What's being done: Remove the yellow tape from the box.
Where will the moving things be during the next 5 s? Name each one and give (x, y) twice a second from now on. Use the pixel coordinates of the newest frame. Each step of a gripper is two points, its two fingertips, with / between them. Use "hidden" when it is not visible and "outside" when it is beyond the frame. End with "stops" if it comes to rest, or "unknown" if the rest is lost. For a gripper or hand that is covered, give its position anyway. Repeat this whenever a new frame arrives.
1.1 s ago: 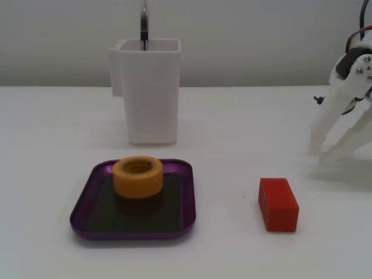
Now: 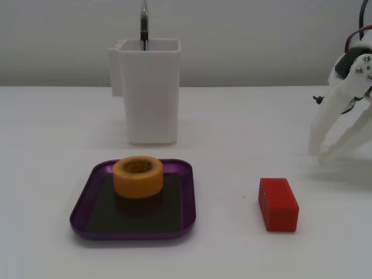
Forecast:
yellow tape roll: (138, 177) (138, 177) (138, 177) (138, 177) (138, 177) (143, 174) (142, 126) (180, 80) (238, 119) (267, 169) (263, 170)
purple square tray: (136, 199) (136, 199) (136, 199) (136, 199) (136, 199) (130, 199) (127, 200) stops
white robot gripper: (313, 153)/(321, 162) (302, 56)/(307, 68) (277, 101)/(292, 106) (183, 136)/(231, 137) (145, 164)/(194, 166) (147, 173)/(178, 177) (151, 125)/(171, 134) (187, 77)/(209, 90) (244, 117)/(266, 126) (268, 164)/(294, 167) (265, 129)/(300, 135)

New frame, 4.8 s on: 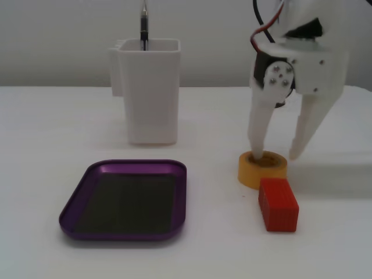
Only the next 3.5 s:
white robot gripper: (257, 158)/(292, 159) (275, 84)/(311, 99) (286, 124)/(314, 142) (297, 144)/(314, 156) (304, 148)/(314, 156) (308, 149)/(314, 156) stops

